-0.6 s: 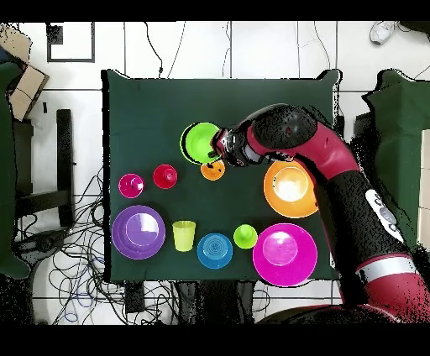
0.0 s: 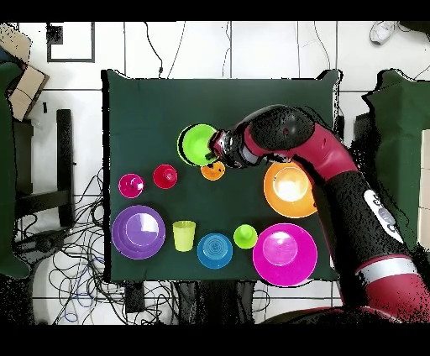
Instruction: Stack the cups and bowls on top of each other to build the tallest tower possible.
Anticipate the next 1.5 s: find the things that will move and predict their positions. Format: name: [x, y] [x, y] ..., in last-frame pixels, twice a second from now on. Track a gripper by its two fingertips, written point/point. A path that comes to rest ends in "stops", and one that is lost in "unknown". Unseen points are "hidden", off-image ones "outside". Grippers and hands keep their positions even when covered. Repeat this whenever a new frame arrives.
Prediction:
green bowl: [199, 144] [198, 152] [196, 162] [188, 174]
gripper: [211, 157]/[211, 157] [211, 165]/[211, 165] [211, 175]/[211, 175] [205, 187]/[205, 187]

